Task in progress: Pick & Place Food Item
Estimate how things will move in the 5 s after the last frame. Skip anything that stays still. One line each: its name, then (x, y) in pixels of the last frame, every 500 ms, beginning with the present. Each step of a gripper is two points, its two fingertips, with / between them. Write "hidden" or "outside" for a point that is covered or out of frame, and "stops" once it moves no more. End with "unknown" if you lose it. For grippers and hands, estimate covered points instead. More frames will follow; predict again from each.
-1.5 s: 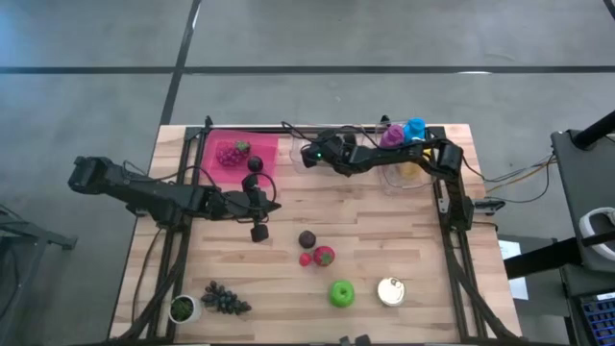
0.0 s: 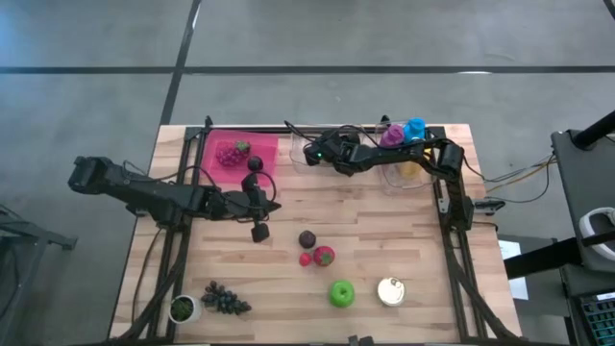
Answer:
robot's left gripper: (281, 206)/(281, 206) (281, 206)/(281, 206) (281, 206)/(281, 206) (281, 206)/(281, 206) (281, 209)/(281, 209) (271, 241)/(271, 241) (260, 284)/(260, 284) (241, 300)/(241, 300) (242, 299)/(243, 303) (236, 303)/(236, 311) (234, 300)/(234, 308)
robot's right gripper: (320, 142)/(333, 138) (319, 140)/(334, 135) (319, 140)/(332, 133) (314, 159)/(325, 148) (326, 186)/(335, 173) (331, 198)/(338, 184) (327, 216)/(330, 201) stops

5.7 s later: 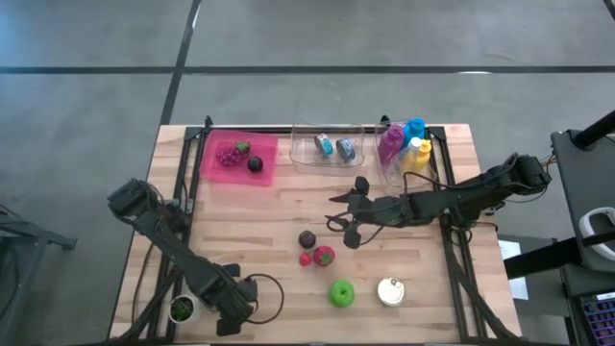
robot's left gripper: (237, 302)/(237, 310) (238, 304)/(238, 305) (246, 279)/(246, 279) (248, 216)/(248, 216) (244, 168)/(244, 168) (228, 143)/(228, 143) (227, 153)/(227, 154) (232, 152)/(236, 154) (229, 150)/(239, 155) (264, 172)/(270, 181) (281, 206)/(283, 217)

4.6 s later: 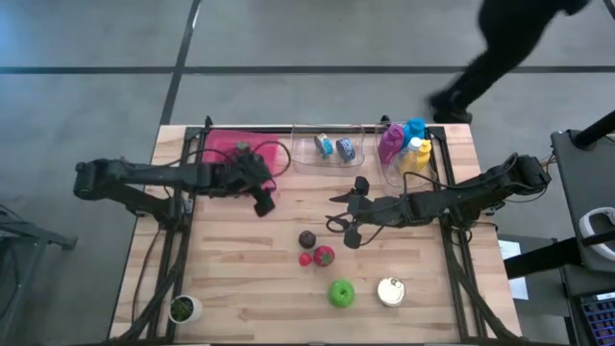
dark purple mangosteen: (307, 239) (307, 239) (307, 239) (305, 239) (302, 239) (299, 239) (288, 235) (283, 234) stops
robot's left gripper: (270, 178)/(275, 188) (282, 210)/(283, 222) (281, 214)/(282, 227) stops
robot's right gripper: (326, 215)/(329, 201) (335, 226)/(337, 211) (327, 228)/(328, 214) (314, 237)/(313, 224) (310, 237)/(308, 223) (312, 242)/(310, 229) (297, 242)/(294, 229) (295, 237)/(293, 224) (318, 232)/(316, 219) (335, 229)/(333, 214) (337, 228)/(334, 212)

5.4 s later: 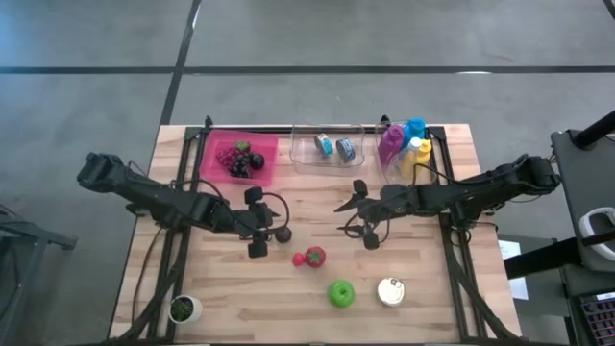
dark purple mangosteen: (283, 234) (283, 234) (283, 234) (283, 234) (283, 234) (283, 234) (282, 233) (281, 228) (280, 224) (279, 220) hidden
robot's left gripper: (279, 216)/(280, 228) (285, 223)/(285, 235) (286, 227)/(286, 239) (283, 222)/(285, 236) (279, 215)/(285, 238) (281, 218)/(288, 241) (281, 220)/(287, 243) (281, 223)/(286, 243) (281, 223)/(285, 236) (273, 202)/(278, 217) (249, 173)/(262, 182)

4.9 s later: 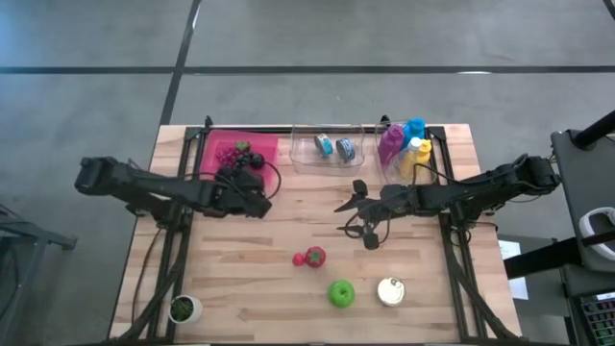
robot's left gripper: (251, 176)/(264, 186) (249, 166)/(263, 173) (249, 165)/(268, 176) (261, 171)/(275, 187) (282, 206)/(285, 232) (299, 235)/(297, 260) (300, 247)/(295, 272) (301, 249)/(296, 273) (301, 253)/(297, 269) stops

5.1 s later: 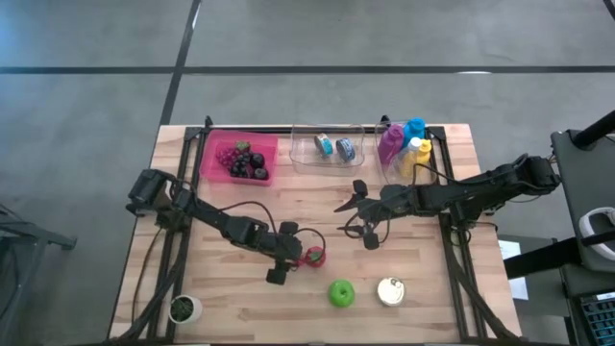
small red strawberry: (299, 259) (298, 258) (294, 240) (283, 207) (271, 172) (267, 157) (267, 157) (267, 160) stops
robot's left gripper: (301, 255)/(298, 267) (300, 253)/(297, 265) (295, 235)/(295, 246) (278, 201)/(284, 212) (263, 164)/(272, 171) (260, 154)/(269, 159) (255, 151)/(272, 159) (262, 156)/(278, 171) (279, 191)/(285, 213) (283, 201)/(286, 224) (288, 205)/(289, 228)
robot's right gripper: (337, 228)/(334, 213) (337, 228)/(334, 213) (337, 228)/(334, 213) (337, 228)/(334, 213) (337, 228)/(334, 213) (337, 228)/(334, 213) (337, 228)/(334, 213) (337, 228)/(334, 213) (337, 228)/(334, 213) (334, 216)/(335, 201) (335, 211)/(336, 196)

